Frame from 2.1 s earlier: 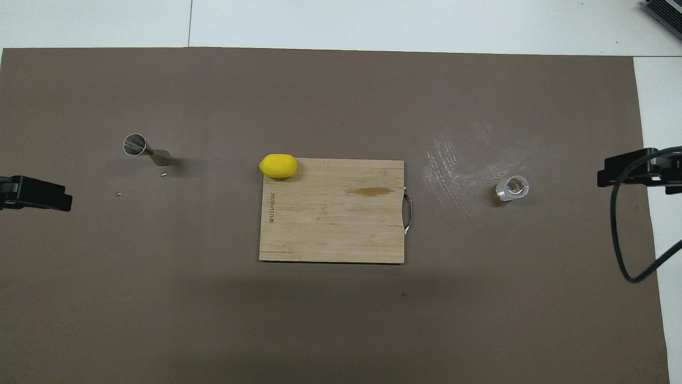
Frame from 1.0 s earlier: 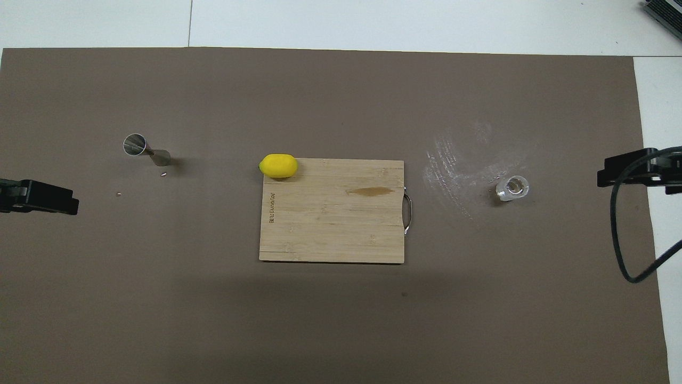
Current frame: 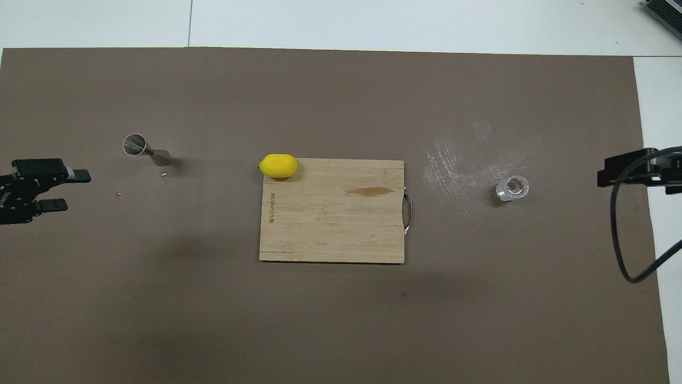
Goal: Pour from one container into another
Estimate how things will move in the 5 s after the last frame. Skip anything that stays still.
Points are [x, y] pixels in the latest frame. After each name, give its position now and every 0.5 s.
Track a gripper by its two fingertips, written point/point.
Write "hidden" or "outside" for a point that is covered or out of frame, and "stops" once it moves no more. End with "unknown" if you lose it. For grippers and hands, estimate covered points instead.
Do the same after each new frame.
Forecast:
robot's left gripper: [89, 176]/[68, 204] [90, 140]/[100, 180] [85, 139]/[111, 177] [86, 143]/[119, 171] [102, 145]/[134, 166] [117, 142]/[149, 164] [129, 142]/[158, 162] [121, 138]/[151, 155] [123, 137]/[150, 153] stops

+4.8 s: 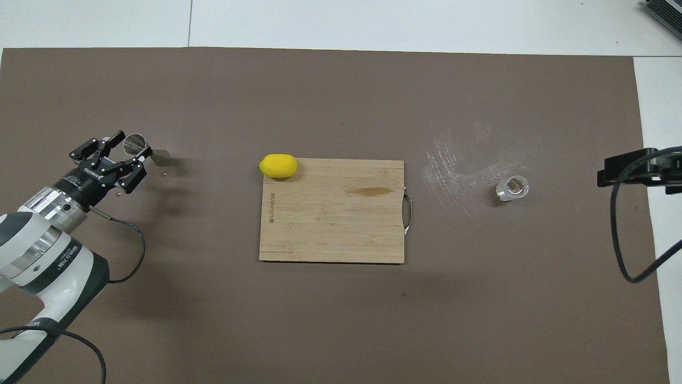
steel jigger: [146, 150] [145, 149] [145, 146] [177, 135] [245, 132] [321, 156] [357, 173] [366, 181] [371, 188] [373, 192] [374, 196]
robot's left gripper: [124, 135]/[149, 149] [127, 134]/[150, 147] [130, 134]/[148, 144] [158, 118]/[176, 130] [239, 110]/[255, 128] [319, 136]/[333, 157] [360, 160]/[372, 179] [373, 170]/[384, 190] [371, 174]/[382, 193] [367, 171]/[382, 198] [370, 172]/[389, 208]
robot's right gripper: [665, 187]/[602, 180] [665, 187]/[602, 180] [665, 187]/[602, 180] [665, 187]/[602, 180] [665, 190]/[602, 183] [680, 193]/[617, 183] [630, 172]/[579, 147] [590, 166]/[562, 129] [557, 178]/[550, 137] [532, 205]/[531, 170] [513, 209]/[514, 175]

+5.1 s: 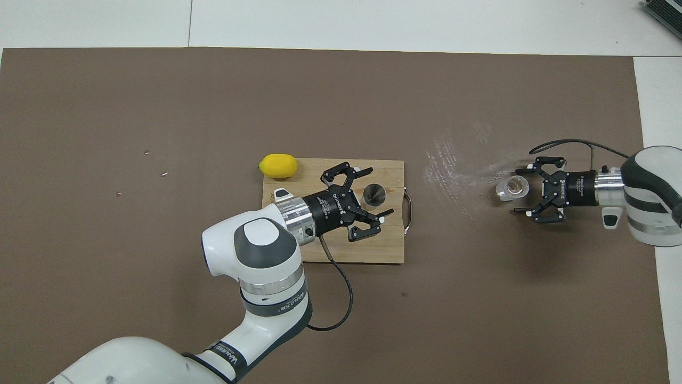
small clear glass: [511, 189] [512, 189] [511, 183] [486, 165] [453, 165] [421, 169] [399, 175] [393, 181] [393, 184] stops
robot's left gripper: [372, 171]/[392, 209] [348, 154]/[369, 195] [266, 109]/[283, 152] [214, 91]/[211, 134] [191, 111]/[164, 142] [139, 154]/[93, 164] [96, 194]/[38, 196] [66, 195]/[4, 197] [52, 198]/outside [54, 199]/outside [58, 198]/outside
robot's right gripper: [512, 209]/[513, 175] [502, 206]/[503, 173] [501, 195]/[502, 176] [473, 178]/[474, 157] [447, 181]/[445, 159] [416, 183]/[414, 162] [401, 189]/[397, 167] [398, 192]/[393, 171] stops

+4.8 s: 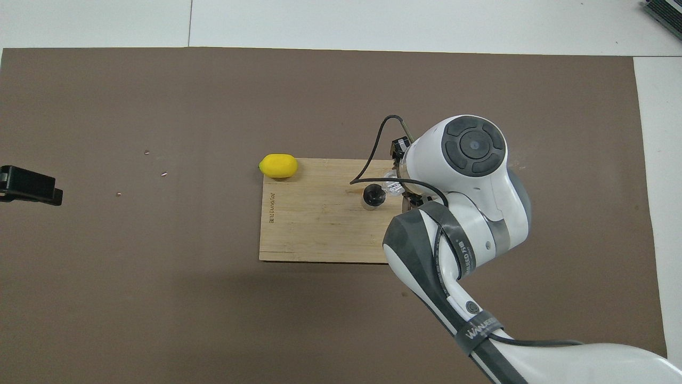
small clear glass: [394, 185] [389, 189] [409, 180] [445, 173] [490, 176] [499, 185] [499, 189] stops
robot's left gripper: [58, 198]/outside [59, 198]/outside [59, 199]/outside [61, 190]/outside [65, 188]/[2, 190] [66, 189]/[3, 191] [74, 191]/[11, 192] [71, 192]/[8, 193] [71, 194]/[8, 195] [69, 199]/[6, 200] [63, 199]/[1, 201]
robot's right gripper: [406, 191]/[397, 170] [400, 196]/[392, 175] [408, 193]/[402, 171] [437, 187]/[435, 166] [482, 190]/[482, 170] [489, 197]/[488, 178] [488, 203]/[486, 184] [501, 211]/[499, 177] [539, 211]/[533, 174] [547, 203]/[524, 169] [551, 191]/[512, 176]

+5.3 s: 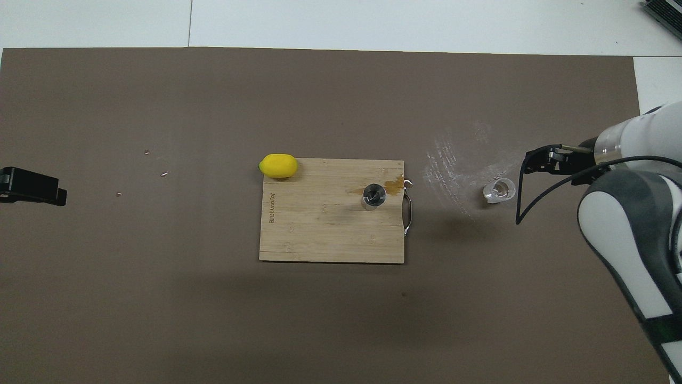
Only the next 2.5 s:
robot's right gripper: [570, 180]/[526, 169] [620, 162]/[566, 155] [610, 173]/[552, 171] [611, 179]/[554, 176] [616, 180]/[559, 175] [619, 182]/[562, 175]

